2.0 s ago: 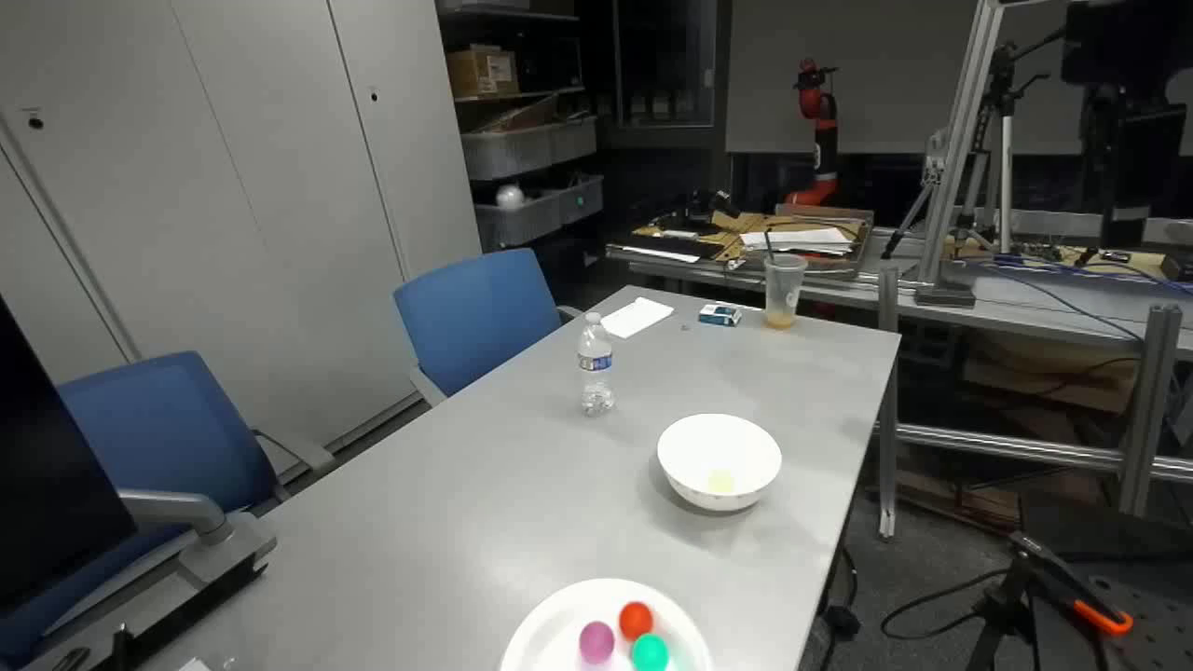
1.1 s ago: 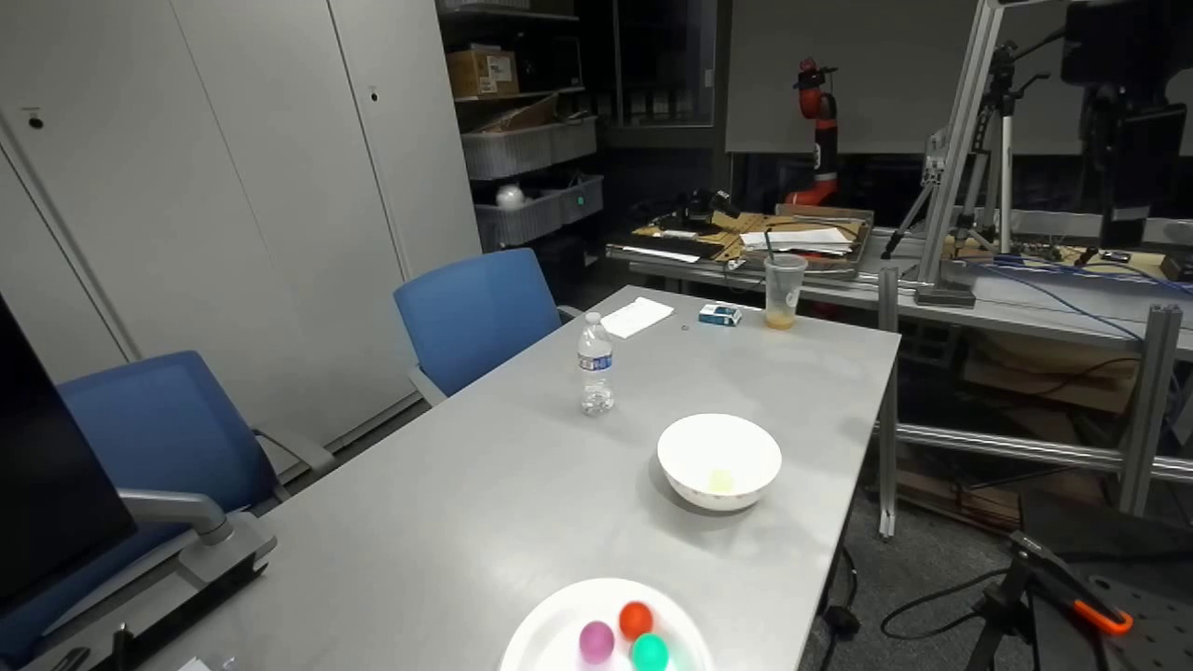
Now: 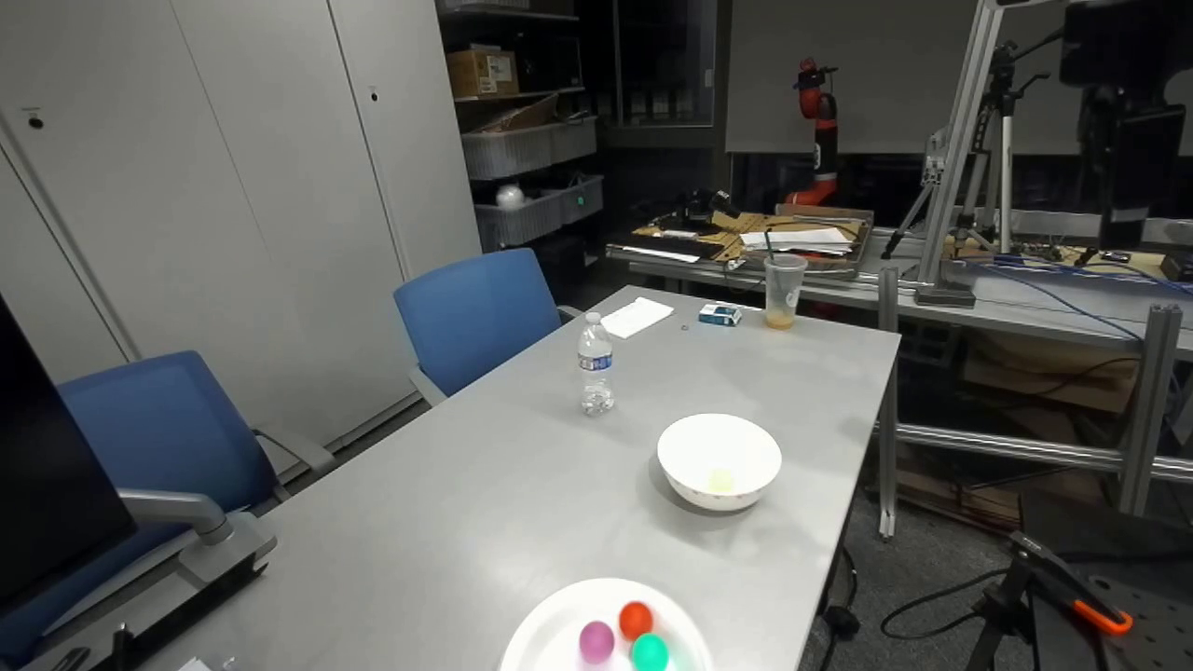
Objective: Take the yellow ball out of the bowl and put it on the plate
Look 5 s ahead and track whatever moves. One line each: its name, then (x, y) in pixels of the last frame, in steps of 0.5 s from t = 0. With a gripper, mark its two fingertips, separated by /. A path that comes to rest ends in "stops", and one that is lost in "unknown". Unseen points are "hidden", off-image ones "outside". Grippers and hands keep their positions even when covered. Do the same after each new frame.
black robot gripper: (1118, 248)/(1098, 227) (1090, 234)/(1077, 213) (1027, 224)/(1023, 204) (960, 214)/(967, 196) (825, 247)/(851, 222) (762, 295)/(799, 264) (751, 331)/(794, 297) (751, 334)/(794, 300) (751, 334)/(794, 300) (751, 334)/(794, 301) (750, 342)/(797, 312)

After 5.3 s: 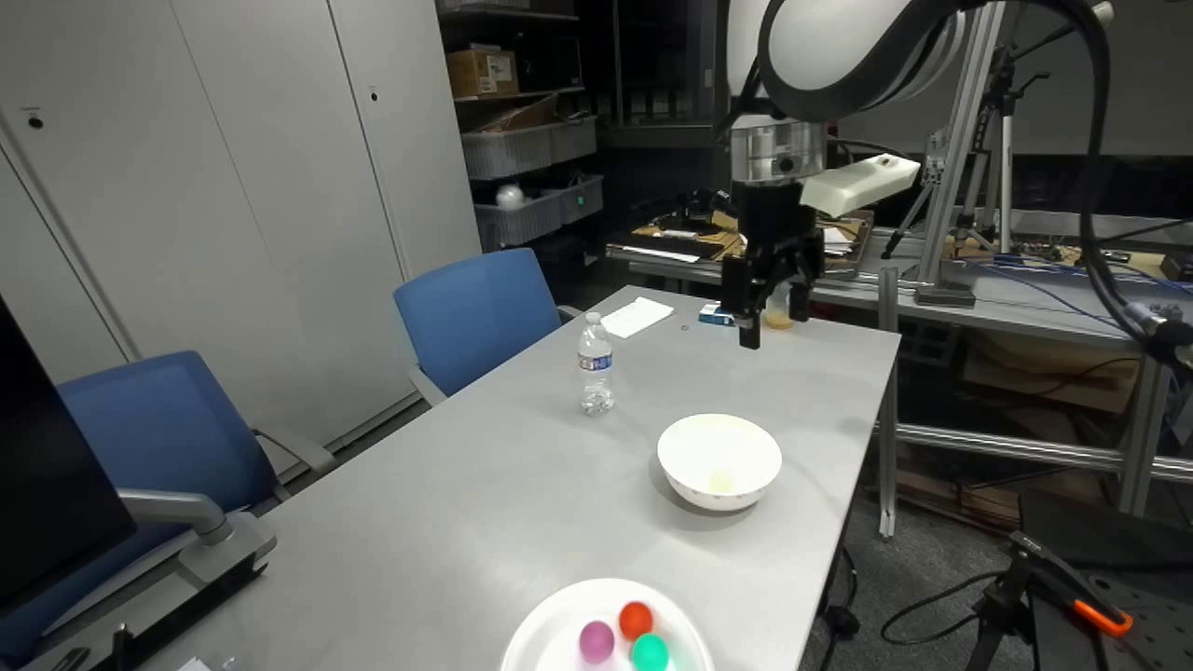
black robot gripper: (749, 347)/(798, 319) (722, 366)/(777, 347) (710, 377)/(768, 362) (709, 390)/(767, 374) (705, 414)/(764, 398) (705, 436)/(763, 421) (705, 445)/(762, 431) (701, 452)/(759, 438) (693, 465)/(751, 451) (685, 478)/(742, 465) (684, 482)/(741, 471)

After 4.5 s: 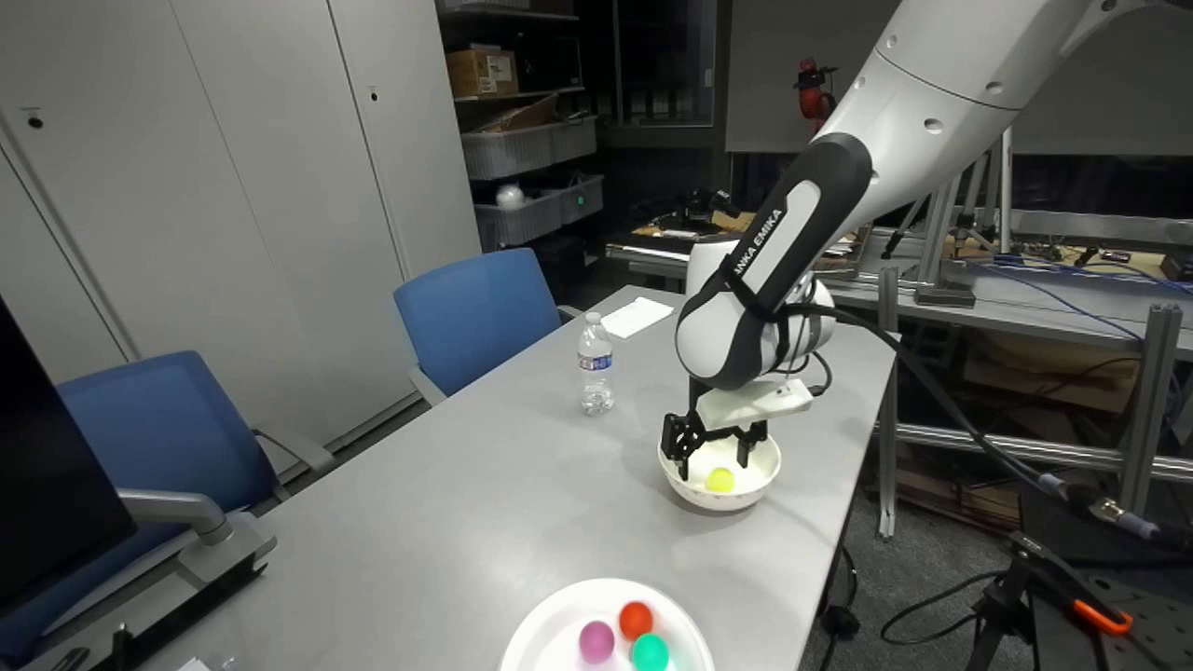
yellow ball: (719, 481) (719, 481) (719, 481) (719, 481) (719, 481) (719, 481) (716, 482) (713, 483) (713, 463) (708, 450) (678, 491)
black robot gripper: (684, 479)/(742, 466) (684, 482)/(741, 471) (684, 485)/(740, 476) (684, 486)/(740, 479) (683, 486)/(739, 479) (684, 486)/(737, 479) (690, 486)/(732, 481) (696, 486)/(726, 482) (697, 469)/(726, 463) (691, 458)/(721, 449) (661, 502)/(692, 484)

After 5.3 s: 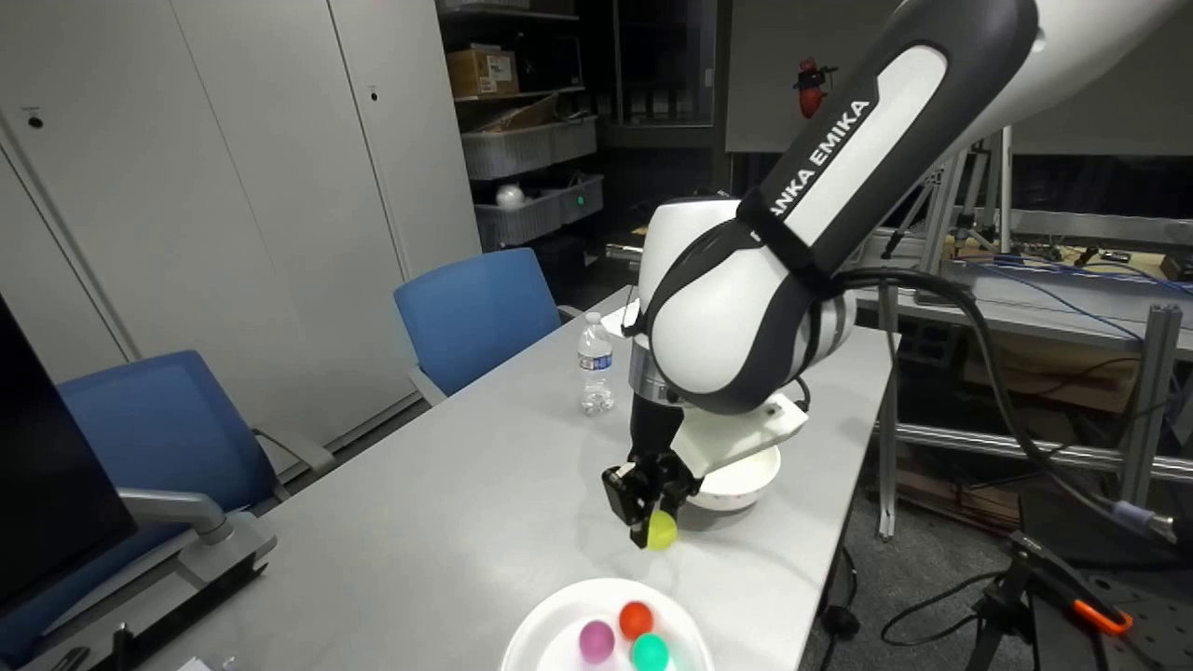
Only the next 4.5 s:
yellow ball: (658, 529) (637, 603) (627, 621) (622, 632) stops
black robot gripper: (641, 544)/(669, 518) (624, 619)/(646, 588) (604, 637)/(634, 601) (592, 642)/(637, 594) (602, 624)/(657, 569) (644, 584)/(694, 533) (697, 554)/(742, 499) (741, 564)/(780, 510) stops

